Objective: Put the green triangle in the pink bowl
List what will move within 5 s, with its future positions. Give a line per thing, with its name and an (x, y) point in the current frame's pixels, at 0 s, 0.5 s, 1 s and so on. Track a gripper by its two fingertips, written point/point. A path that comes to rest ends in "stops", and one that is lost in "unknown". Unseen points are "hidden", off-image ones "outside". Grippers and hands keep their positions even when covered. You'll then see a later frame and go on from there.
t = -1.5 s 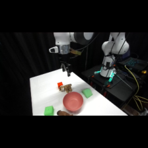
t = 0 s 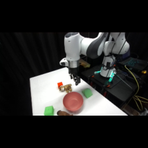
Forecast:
green triangular block: (87, 93) (87, 93) (87, 93) (87, 93) (87, 93) (87, 93) (87, 93) (87, 93) (87, 93) (86, 93) (81, 91)
black robot gripper: (71, 79)/(77, 85) (74, 82)/(79, 88) (75, 84)/(80, 90) (76, 87)/(81, 93) (78, 86)/(83, 93) (80, 85)/(85, 91) (83, 86)/(89, 93) (84, 88)/(90, 94) (84, 90)/(89, 95) (84, 92)/(87, 95) (79, 89)/(82, 92)

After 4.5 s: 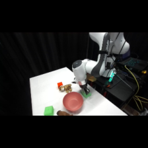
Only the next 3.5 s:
green triangular block: (86, 93) (80, 91) (77, 83) (74, 88) (71, 93) (72, 97) (73, 102) (73, 104)
black robot gripper: (84, 92)/(87, 95) (79, 89)/(81, 92) (75, 82)/(77, 85) (72, 86)/(75, 90) (69, 91)/(72, 95) (68, 91)/(72, 96) (67, 91)/(72, 97) (66, 90)/(71, 98)

